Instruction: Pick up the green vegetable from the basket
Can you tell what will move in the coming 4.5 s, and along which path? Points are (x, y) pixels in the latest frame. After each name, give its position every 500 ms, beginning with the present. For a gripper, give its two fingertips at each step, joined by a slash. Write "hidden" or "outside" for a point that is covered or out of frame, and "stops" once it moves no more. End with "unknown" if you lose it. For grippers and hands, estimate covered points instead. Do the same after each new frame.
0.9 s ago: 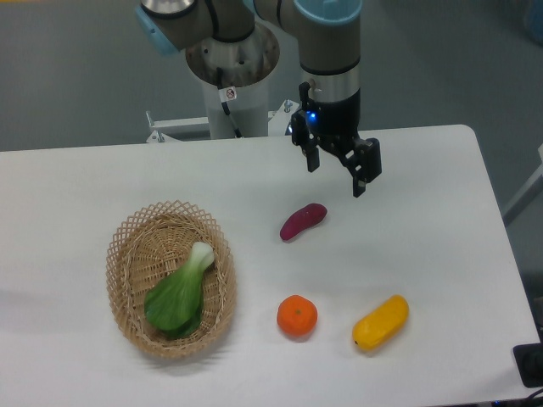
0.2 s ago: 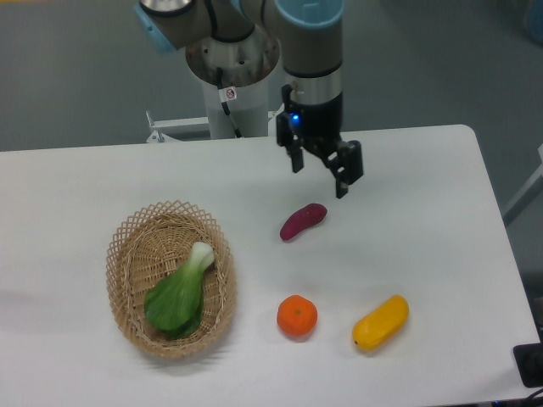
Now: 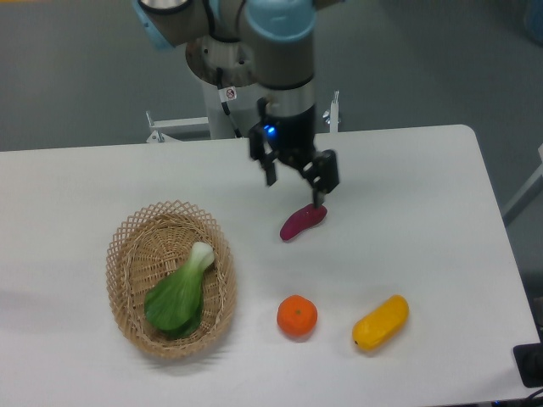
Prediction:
green bok choy: (178, 296) (178, 296) (178, 296) (178, 296) (178, 296) (177, 297) (179, 298) (186, 299) (237, 276) (310, 249)
gripper: (313, 202)/(270, 181) (256, 248)/(210, 232) (232, 267)/(190, 247) (213, 275)/(175, 252) (205, 280)/(169, 256) (203, 279)/(179, 264) (199, 276)/(188, 269) (203, 275)/(191, 269) (252, 252)/(239, 245) (338, 225)/(325, 217)

